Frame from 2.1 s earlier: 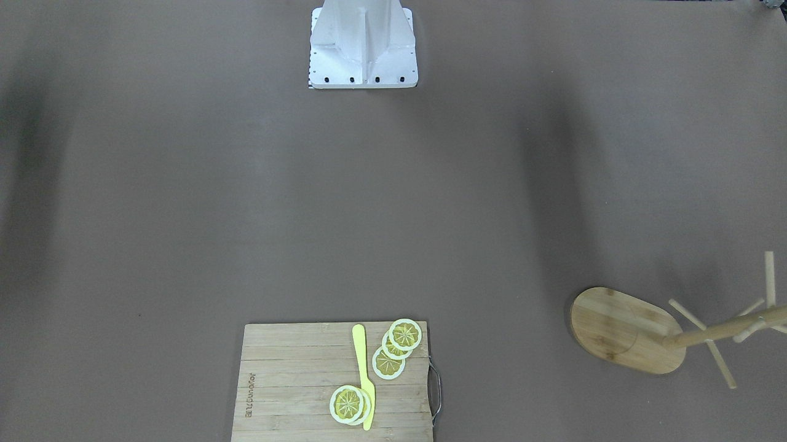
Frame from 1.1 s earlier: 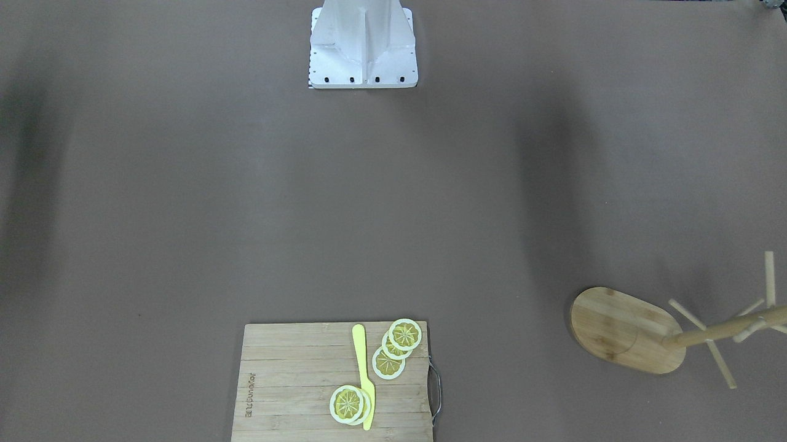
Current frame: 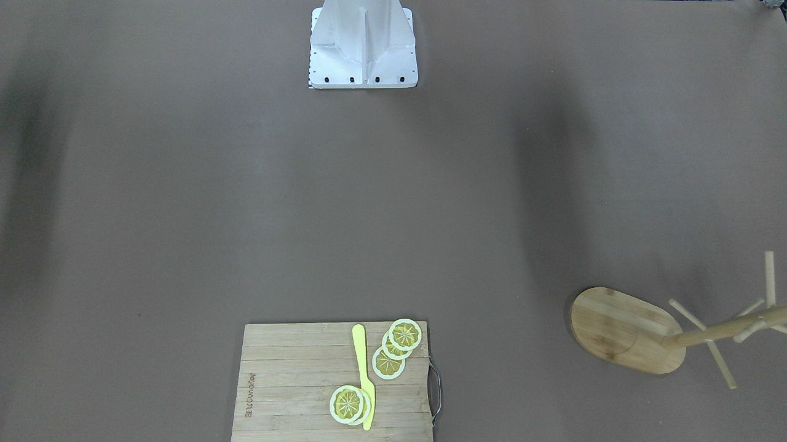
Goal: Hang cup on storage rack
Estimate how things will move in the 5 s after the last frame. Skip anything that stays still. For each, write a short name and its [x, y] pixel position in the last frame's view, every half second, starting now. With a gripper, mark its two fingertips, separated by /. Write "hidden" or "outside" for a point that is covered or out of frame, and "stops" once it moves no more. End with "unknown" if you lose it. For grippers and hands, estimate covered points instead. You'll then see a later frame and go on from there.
blue cup: hidden hidden hidden hidden hidden hidden hidden hidden hidden [49, 302] [143, 283]
robot's right gripper: outside outside outside outside outside outside outside outside outside outside [167, 287]/[165, 288]

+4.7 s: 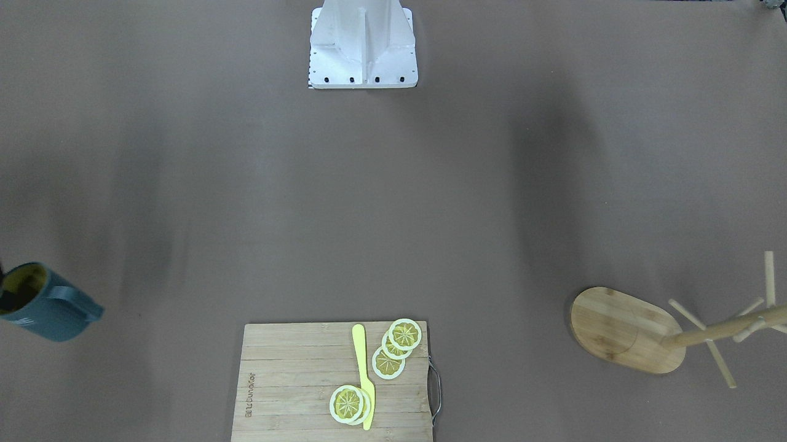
blue cup: [49, 302] [190, 274] [328, 245] [354, 239] [360, 239] [365, 241] stops
robot's left gripper: outside outside outside outside outside outside outside/[775, 118] [664, 165]/[622, 126] [528, 204]/[501, 163] [467, 227]/[443, 189] [429, 227]/[406, 189]
robot's right gripper: [8, 305]/[5, 306] [222, 273]/[220, 274] [300, 248]/[297, 249] [327, 238]/[325, 239] [340, 238]/[338, 239] [364, 231]/[341, 243] [357, 238]/[308, 258] [263, 275]/[209, 289] [179, 288]/[125, 295] [136, 285]/[83, 289] [125, 285]/[72, 289]

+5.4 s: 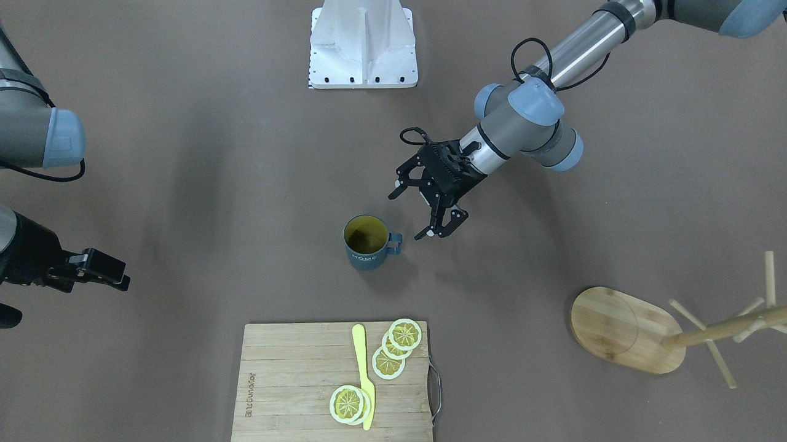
blue cup: [369, 242] [369, 242] [369, 242] [368, 242] [365, 243] [362, 244] [362, 241] [389, 242] [423, 244] [483, 268] [562, 303]
robot's left gripper: [415, 237]/[392, 200] [410, 249]/[384, 213] [406, 256]/[380, 221] [404, 255]/[379, 220] [399, 253]/[378, 221] [392, 247]/[381, 231] [390, 241]/[384, 234] [383, 226]/[376, 218] [425, 221]/[416, 212] [511, 253]/[501, 246] [558, 277]/[553, 272]
robot's right gripper: [126, 285]/[73, 288] [135, 283]/[82, 287] [140, 282]/[87, 287] [142, 282]/[90, 286] [145, 281]/[92, 285] [146, 281]/[94, 285] [148, 280]/[95, 285] [147, 280]/[94, 284] [145, 280]/[93, 284] [149, 279]/[96, 284] [154, 278]/[101, 283]

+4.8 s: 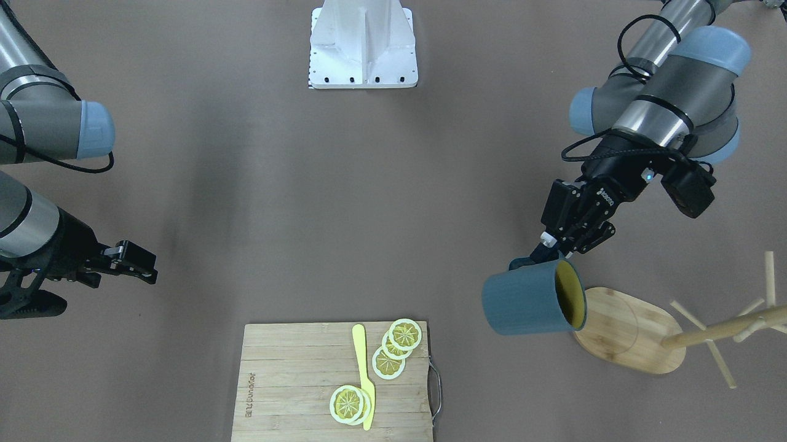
blue cup: [534, 296] [607, 315] [678, 334] [729, 351] [716, 348] [715, 339] [719, 329] [727, 326] [732, 327] [742, 347] [746, 358]
robot's left gripper: [542, 270]/[535, 265] [591, 285]/[592, 281] [645, 295]/[655, 292] [699, 313]/[716, 311] [677, 312]/[693, 310] [669, 300]/[684, 299] [679, 294]/[695, 293] [691, 288]/[706, 287] [696, 292]/[711, 291] [696, 292]/[711, 291] [673, 286]/[733, 282]
robot's right gripper: [153, 278]/[100, 283] [156, 277]/[102, 283] [161, 275]/[107, 281] [163, 274]/[109, 281] [166, 274]/[112, 281] [171, 273]/[116, 280] [174, 272]/[120, 279] [180, 269]/[127, 276] [183, 267]/[130, 274] stops

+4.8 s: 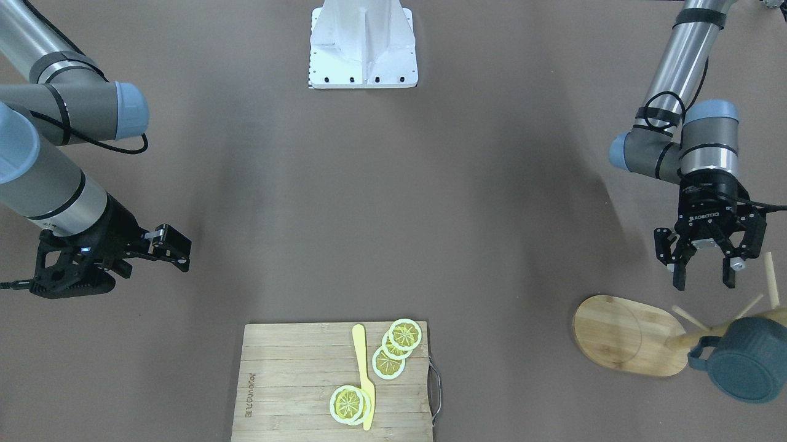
blue cup: [748, 359] [744, 356] [740, 354] [735, 348] stops
robot's left gripper: [684, 291]/[721, 289] [671, 277]/[739, 271] [693, 228]/[765, 212] [718, 179]/[785, 136] outside outside outside outside outside outside outside
robot's right gripper: [185, 266]/[132, 273] [186, 264]/[133, 271] [179, 262]/[127, 269] [126, 268]/[73, 271] [1, 264]/outside outside outside outside outside outside outside

